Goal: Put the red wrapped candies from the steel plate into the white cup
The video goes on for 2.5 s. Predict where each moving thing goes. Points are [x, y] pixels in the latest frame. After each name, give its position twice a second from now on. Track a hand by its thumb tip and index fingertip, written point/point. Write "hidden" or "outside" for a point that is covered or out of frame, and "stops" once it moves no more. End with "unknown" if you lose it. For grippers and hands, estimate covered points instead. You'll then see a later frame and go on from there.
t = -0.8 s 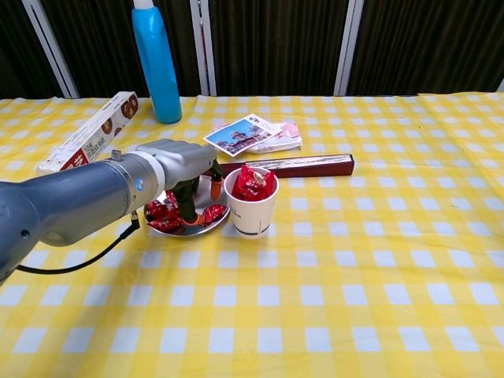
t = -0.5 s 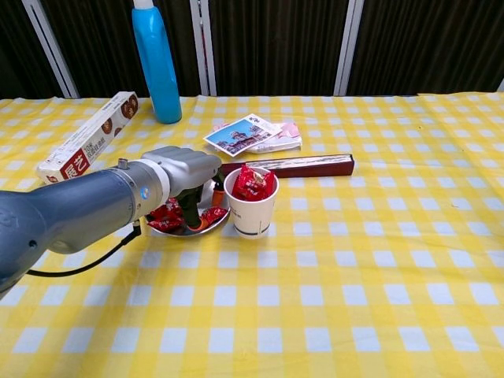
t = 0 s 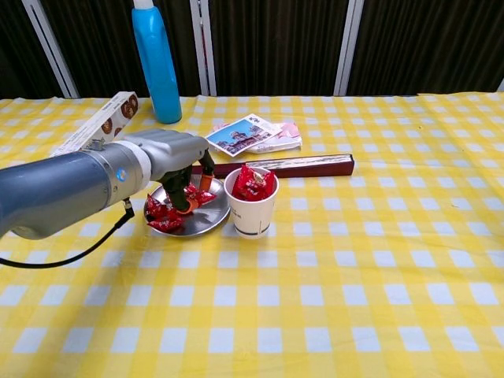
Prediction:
red wrapped candy: [202, 198] [238, 155] [256, 175] [259, 186] stops
five-fingered robot hand: [195, 204]/[204, 191] [230, 163]/[239, 148] [248, 181]/[257, 166] [254, 176]/[267, 153] [177, 144]/[197, 97] [118, 121]/[143, 58]

